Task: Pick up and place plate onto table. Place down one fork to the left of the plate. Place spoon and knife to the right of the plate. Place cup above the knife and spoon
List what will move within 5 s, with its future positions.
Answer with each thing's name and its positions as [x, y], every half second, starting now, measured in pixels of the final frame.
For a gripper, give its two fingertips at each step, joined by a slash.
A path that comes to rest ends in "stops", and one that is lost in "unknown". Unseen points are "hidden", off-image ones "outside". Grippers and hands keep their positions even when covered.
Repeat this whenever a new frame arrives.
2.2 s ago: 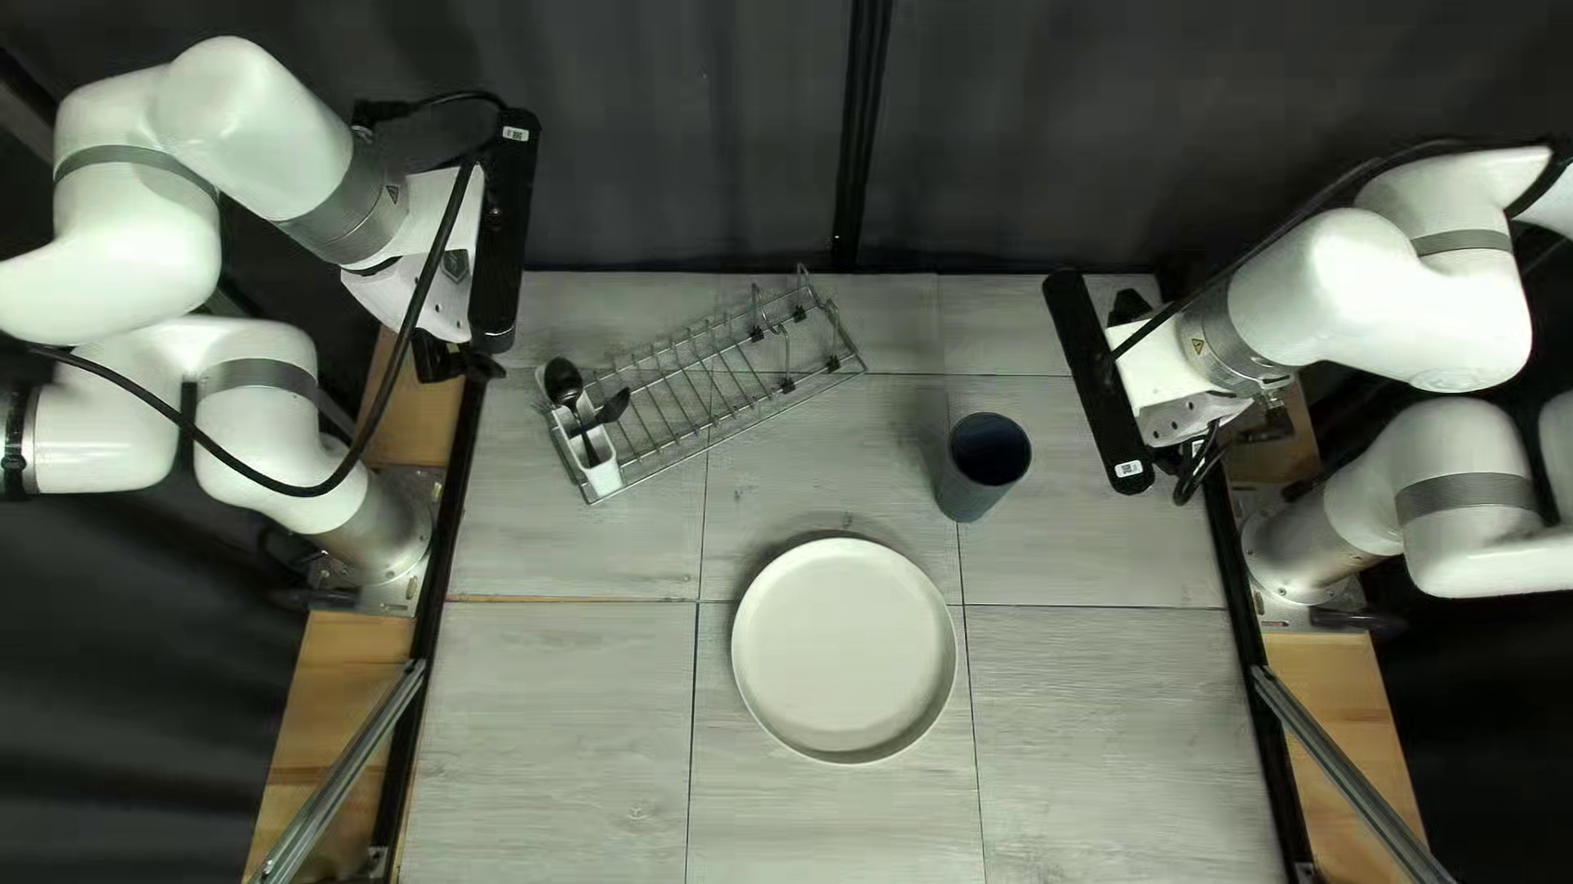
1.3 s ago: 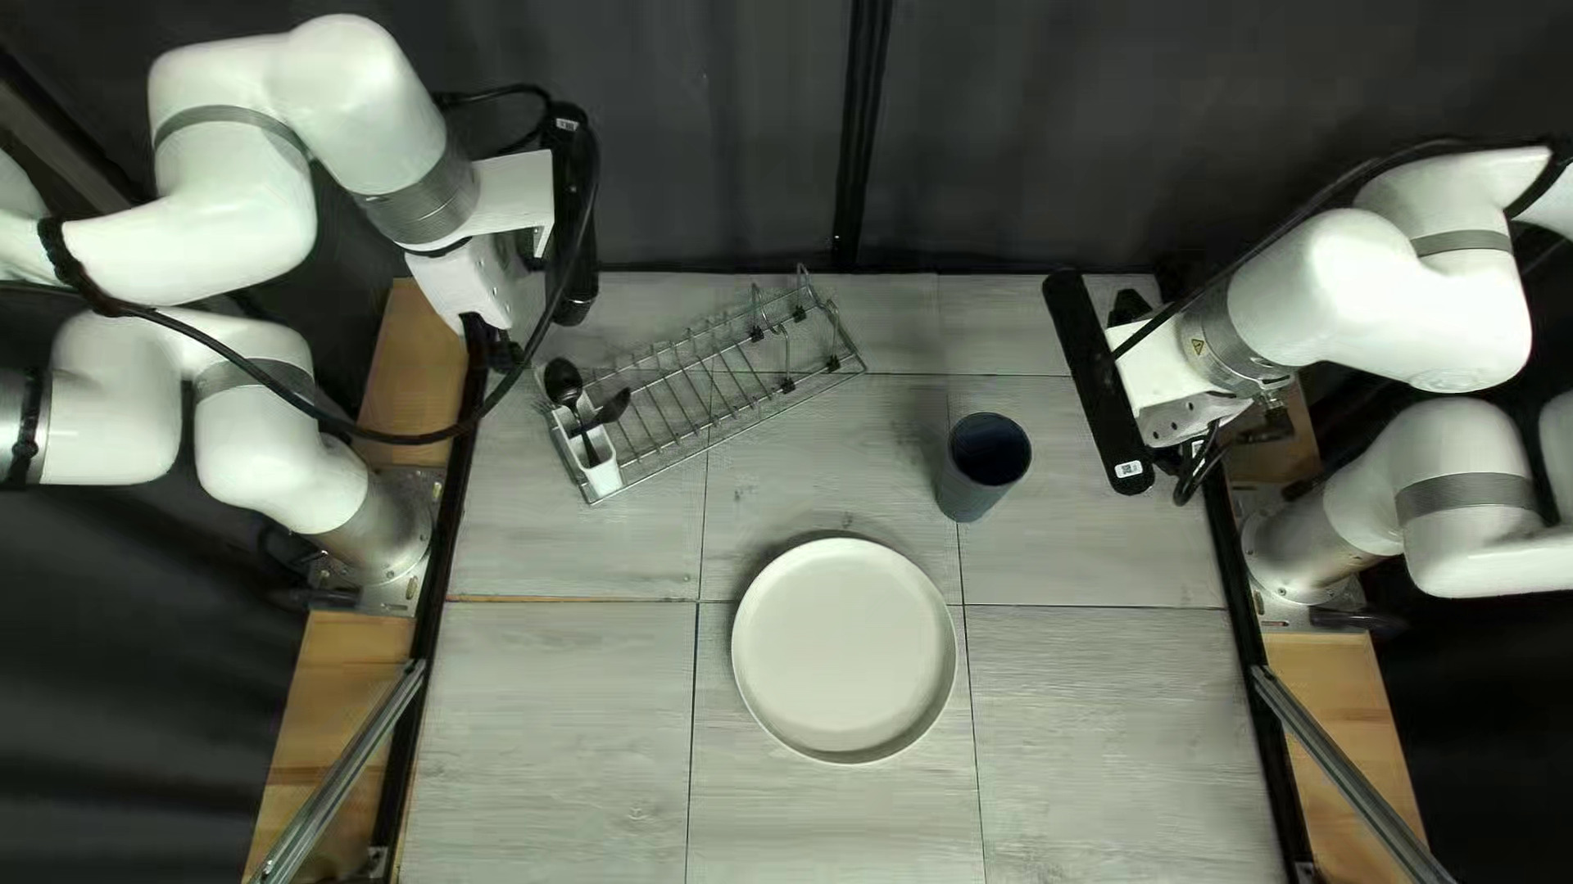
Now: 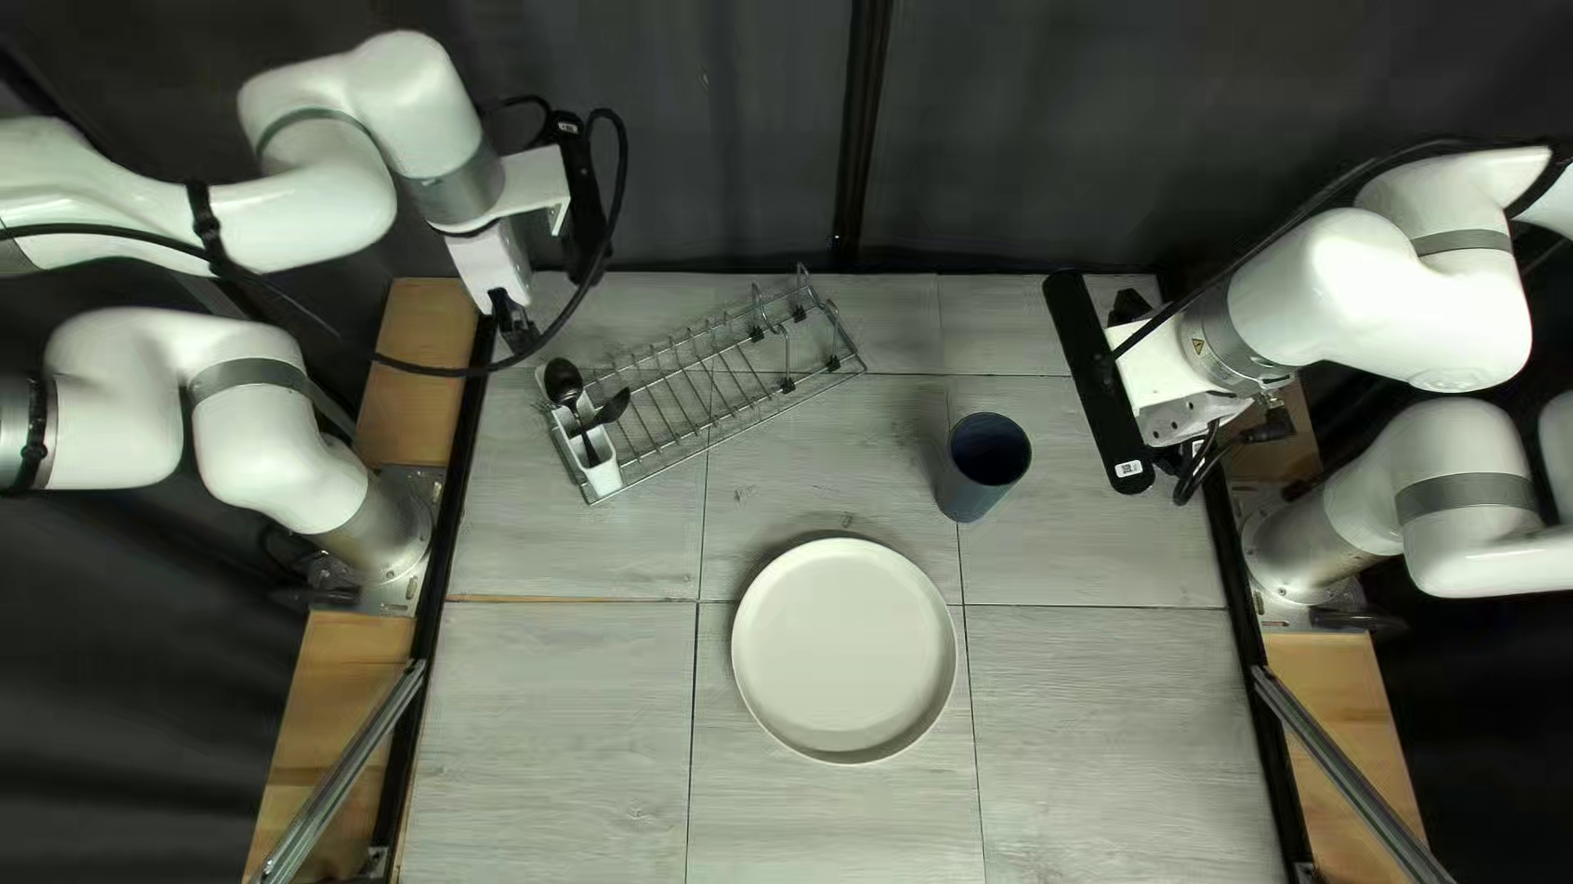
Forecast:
black spoon: [568, 398] [568, 398] [568, 398] [572, 401] [567, 387] [578, 419] [607, 491] [706, 564] [755, 587] stops
robot's left gripper: [516, 278]/[527, 347] [538, 316]/[559, 380] [558, 373]/[558, 373] [558, 370]/[558, 370] [535, 301]/[535, 301] [526, 313]/[526, 313] [567, 411]/[567, 411] [664, 503]/[664, 503] [705, 525]/[705, 525] stops

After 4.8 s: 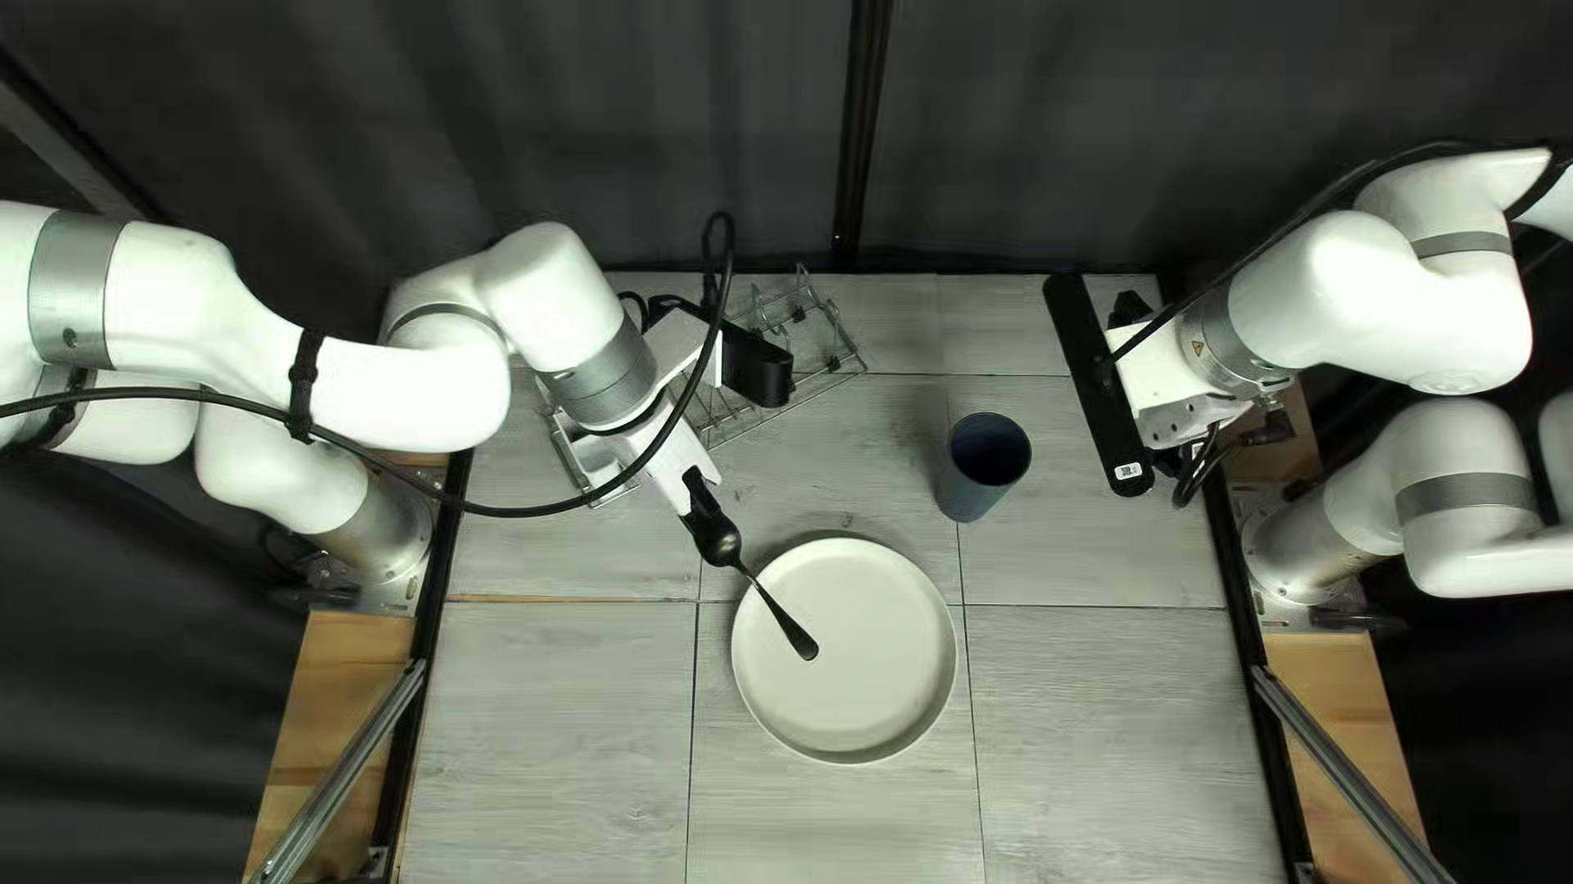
robot's right gripper: [1132, 456]/[1099, 366] [1127, 463]/[1098, 371] [1129, 465]/[1099, 373] [1159, 556]/[1151, 453] [1110, 626]/[1106, 522] [989, 679]/[1013, 574] [920, 703]/[960, 604] [839, 686]/[903, 608] [792, 663]/[859, 593] [756, 650]/[823, 582] [781, 612]/[781, 612]

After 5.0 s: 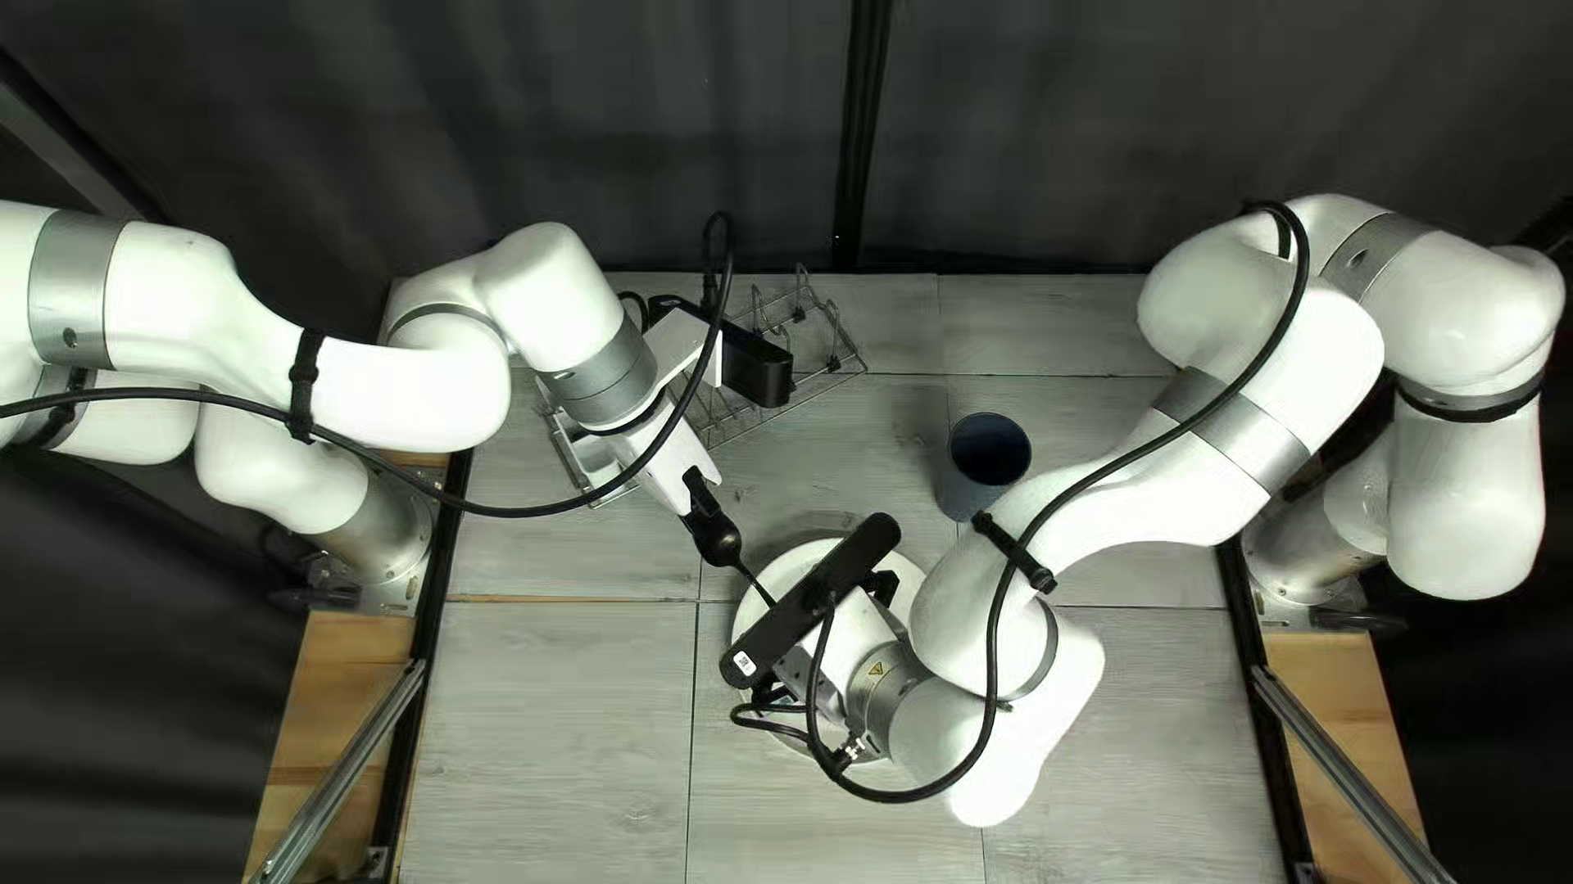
black spoon: [755, 587] [759, 587] [806, 594] [976, 618] [999, 626] [1017, 638] [1036, 642] [1025, 642] [1009, 638] [996, 636] [984, 634]
robot's left gripper: [705, 525]/[705, 525] [673, 495]/[728, 540] stops
robot's right gripper: [781, 612]/[781, 612] [781, 613]/[781, 613] [834, 621]/[834, 621] [1010, 655]/[1010, 655] [1024, 662]/[1024, 662] [1041, 687]/[1041, 687] [1046, 681]/[1046, 681] [1024, 677]/[1024, 677] [1009, 671]/[1009, 671] [978, 671]/[1029, 673] [984, 662]/[1070, 659]

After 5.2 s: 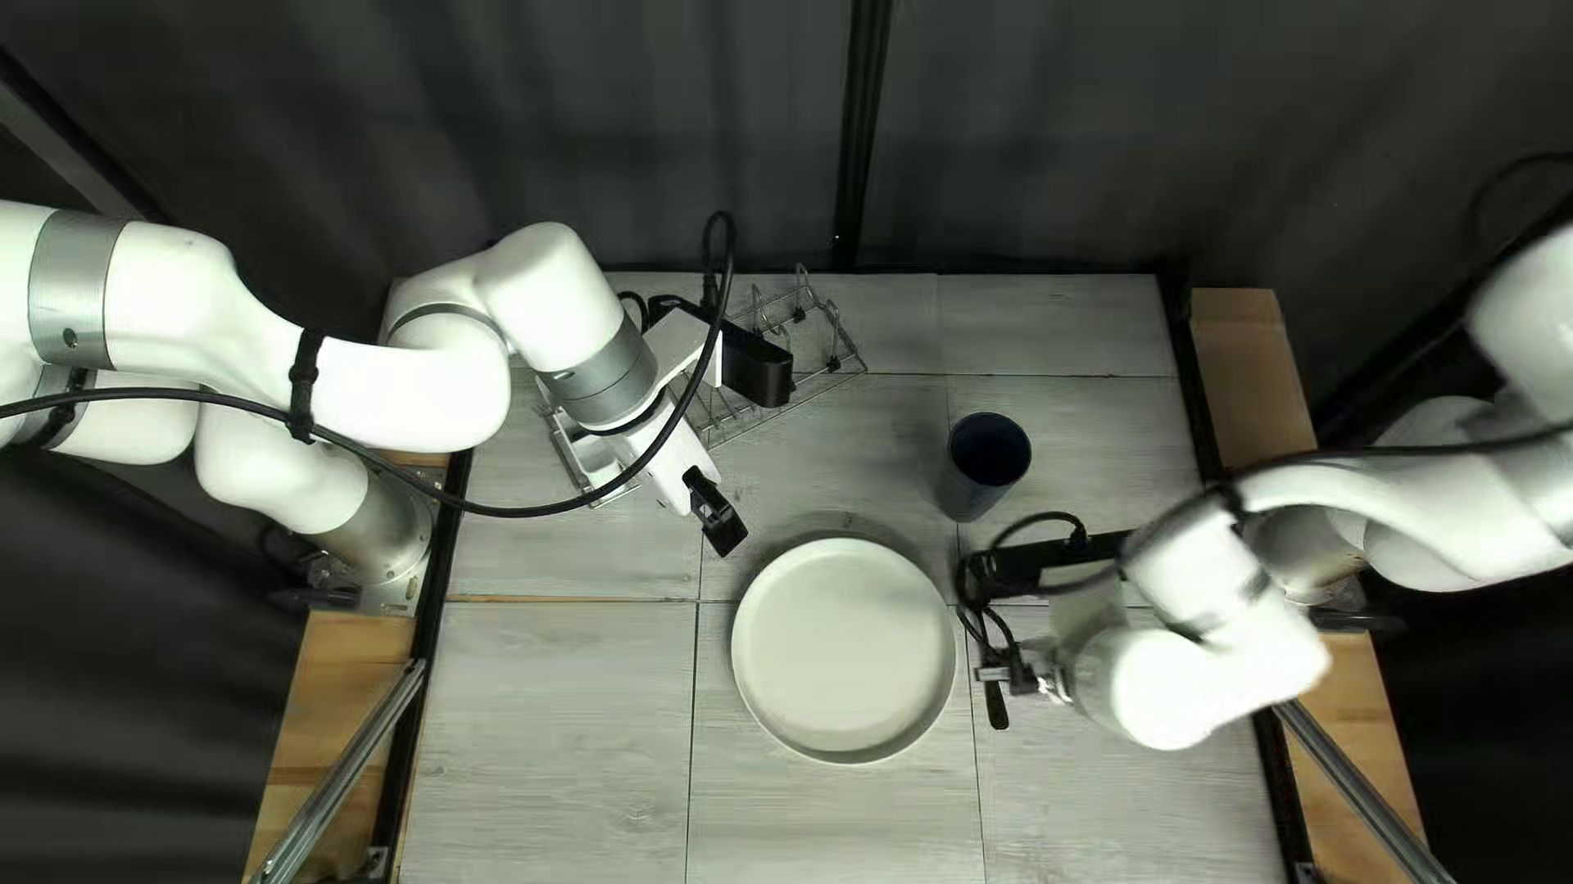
robot's left gripper: [673, 495]/[728, 540] [673, 495]/[728, 540] [555, 431]/[606, 488] [540, 348]/[579, 425] [517, 340]/[560, 419] [475, 305]/[505, 391] [480, 298]/[501, 383] [552, 317]/[556, 405] [626, 325]/[586, 402] [668, 358]/[604, 413] [668, 374]/[596, 413]
robot's right gripper: [1003, 662]/[1091, 646] [1090, 632]/[1175, 586] [1106, 616]/[1181, 556] [1111, 605]/[1166, 531] [1124, 551]/[1152, 461] stops

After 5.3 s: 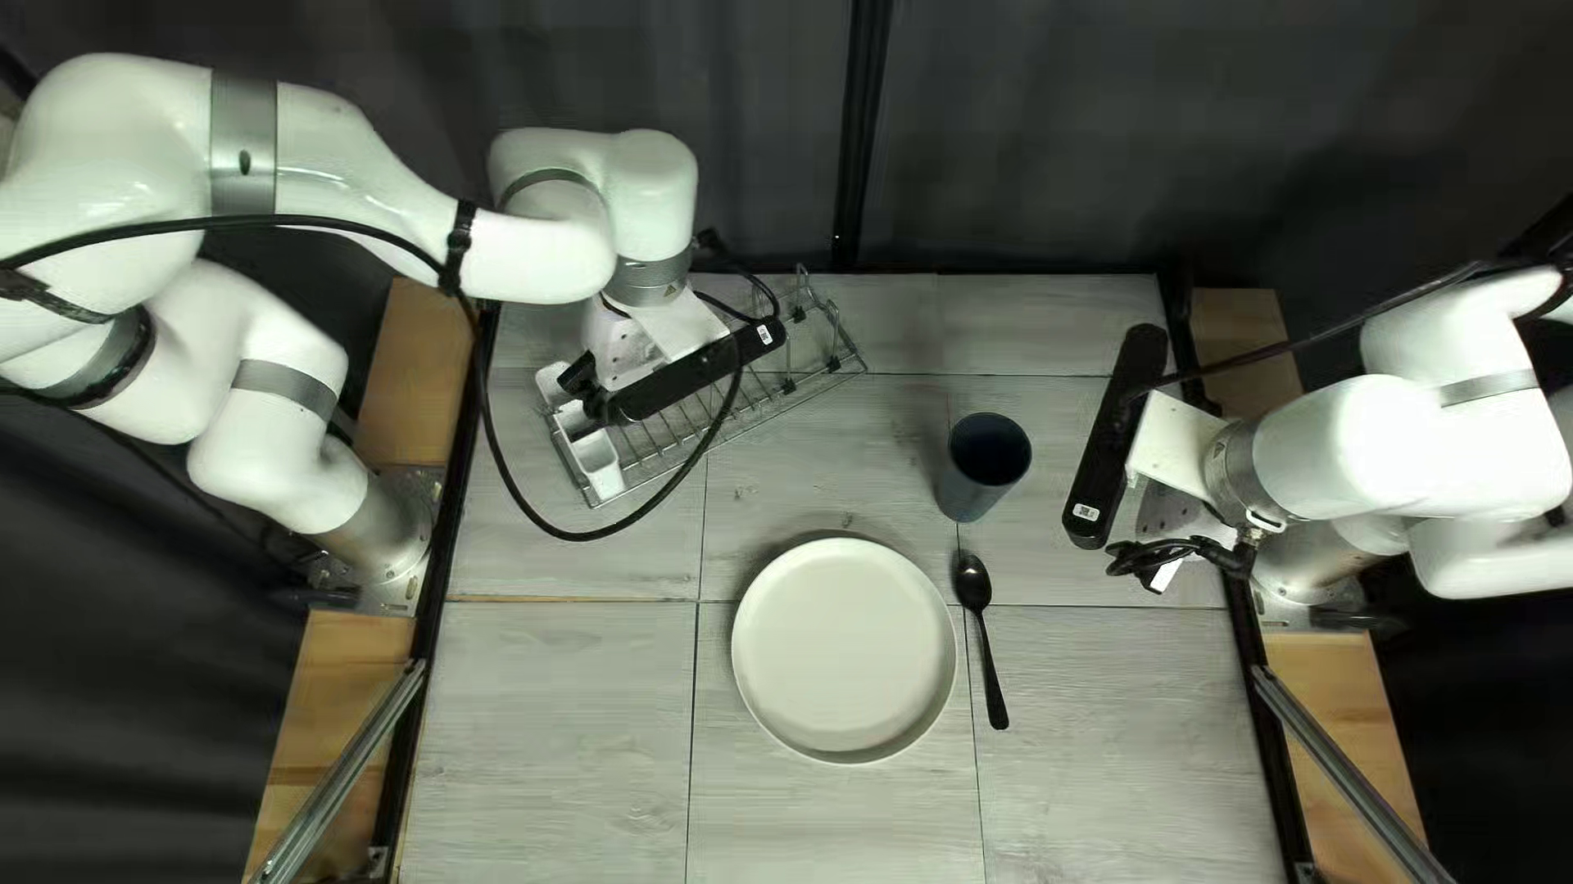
black knife: [595, 417] [596, 412] [602, 399] [633, 361] [675, 376] [717, 390] [760, 402] [805, 413] stops
robot's left gripper: [639, 397]/[623, 405] [632, 406]/[631, 406] [631, 369]/[631, 369] [647, 322]/[647, 322] [669, 318]/[669, 318] [696, 316]/[696, 316] [722, 326]/[722, 326] [757, 336]/[757, 336] stops
robot's right gripper: [1124, 550]/[1152, 460] [1124, 550]/[1152, 460] [1124, 550]/[1152, 460] [1124, 550]/[1152, 460] [1124, 550]/[1152, 460] [1124, 550]/[1152, 460] [1124, 550]/[1152, 460] [1124, 550]/[1152, 460] [1124, 550]/[1152, 460] [1038, 533]/[1073, 449] [949, 505]/[997, 428]

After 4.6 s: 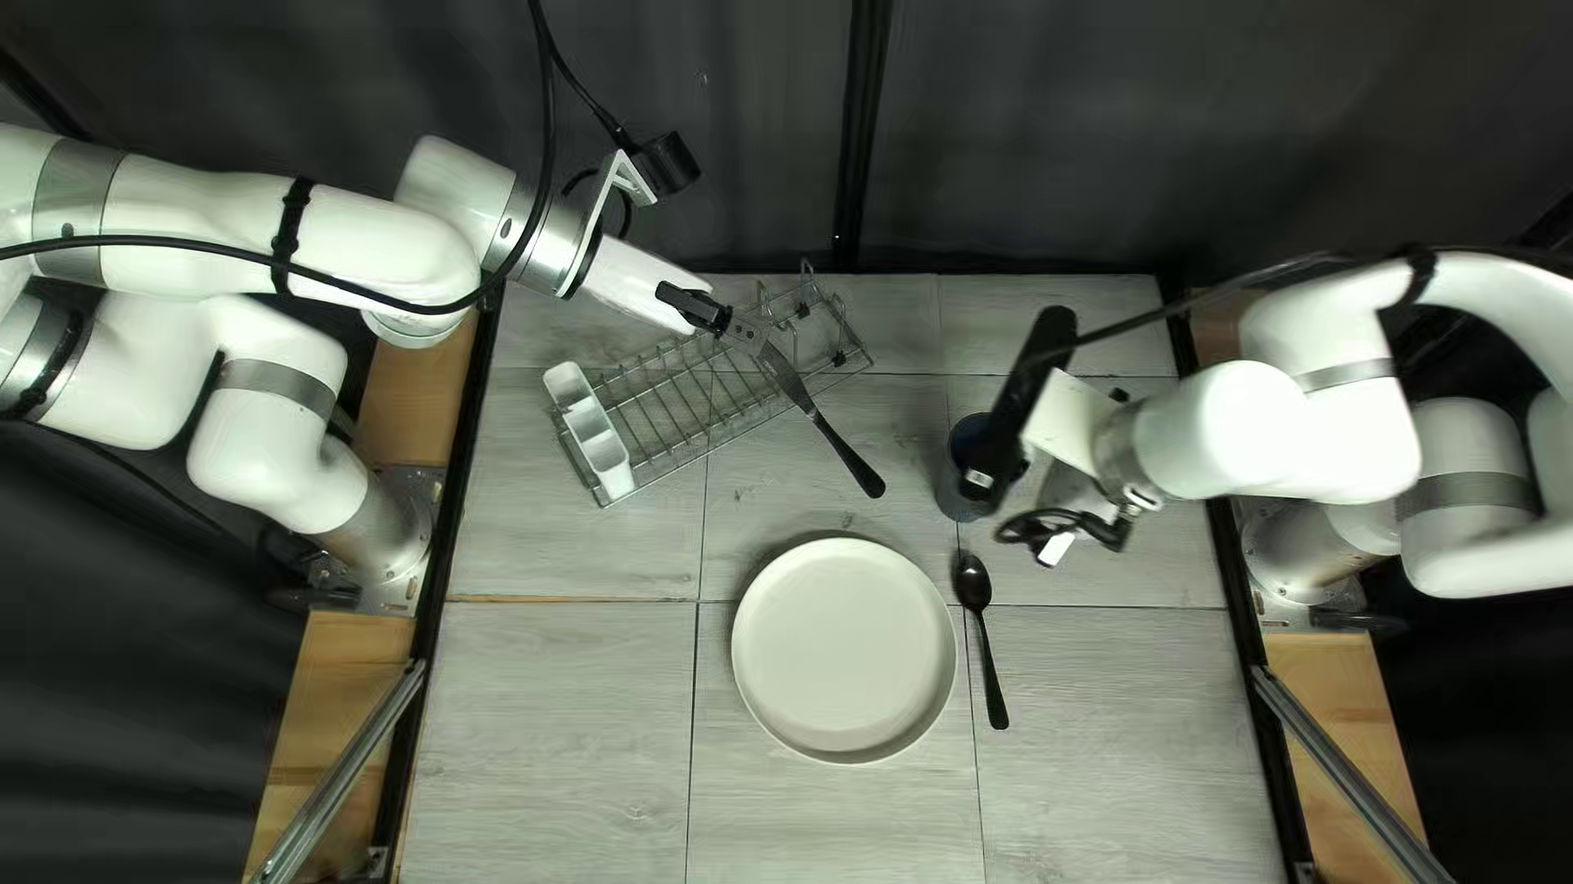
black knife: [814, 415] [814, 415] [814, 415] [818, 417] [843, 430] [867, 442] [896, 458] [954, 499] [995, 542] [1070, 604] [1088, 647]
robot's right gripper: [1019, 524]/[1057, 442] [936, 504]/[986, 428] [858, 506]/[918, 436] [824, 514]/[885, 445] [847, 467]/[847, 467] [855, 467]/[855, 467] [981, 535]/[981, 535] [1018, 564]/[1018, 564] [1062, 634]/[1062, 634] [1098, 700]/[1098, 700] [1101, 736]/[1101, 736]

